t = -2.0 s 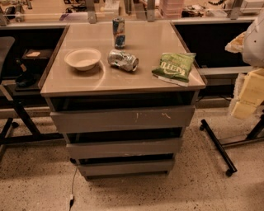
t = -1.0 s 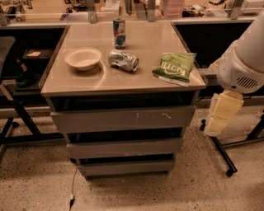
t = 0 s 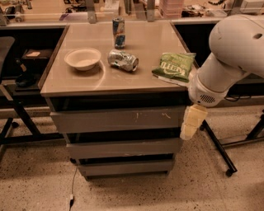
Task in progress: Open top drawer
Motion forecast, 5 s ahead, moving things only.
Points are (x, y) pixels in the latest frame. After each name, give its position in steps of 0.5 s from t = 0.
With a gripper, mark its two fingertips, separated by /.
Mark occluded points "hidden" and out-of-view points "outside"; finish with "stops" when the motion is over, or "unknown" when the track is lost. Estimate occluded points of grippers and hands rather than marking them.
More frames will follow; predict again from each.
robot gripper: (185, 138)/(187, 84) (174, 144)/(177, 96) (168, 146)/(171, 102) (164, 146)/(168, 105) (165, 143)/(167, 105) (166, 143)/(168, 108) (165, 145)/(167, 112) (166, 136)/(167, 117) (167, 128)/(167, 121) stops

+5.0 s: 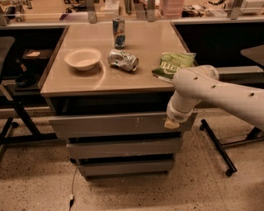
grey drawer: (123, 116) (123, 118) (124, 123) (123, 125) (123, 128) (123, 131) (123, 134) (124, 137) (125, 138) stops
robot gripper: (168, 127)/(168, 120) (170, 128)/(170, 122) (172, 136)/(171, 129) (172, 140)/(171, 132) (174, 145)/(173, 138) (176, 151)/(175, 144) (177, 157)/(177, 150) (180, 162)/(179, 154) (183, 166)/(181, 158) (184, 167)/(183, 159) (185, 169)/(184, 161)

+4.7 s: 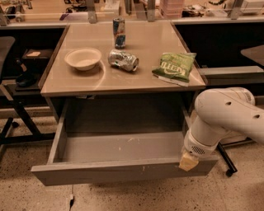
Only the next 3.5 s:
grey drawer: (125, 140) (125, 140) (125, 141) (125, 142) (125, 143) (125, 145) (125, 147) (125, 148)
robot gripper: (184, 168)/(183, 160) (186, 169)/(184, 161) (189, 170)/(187, 163) (192, 172)/(190, 165) (193, 175)/(192, 167) (195, 177)/(193, 170) (196, 179)/(195, 172) (197, 181)/(196, 174)

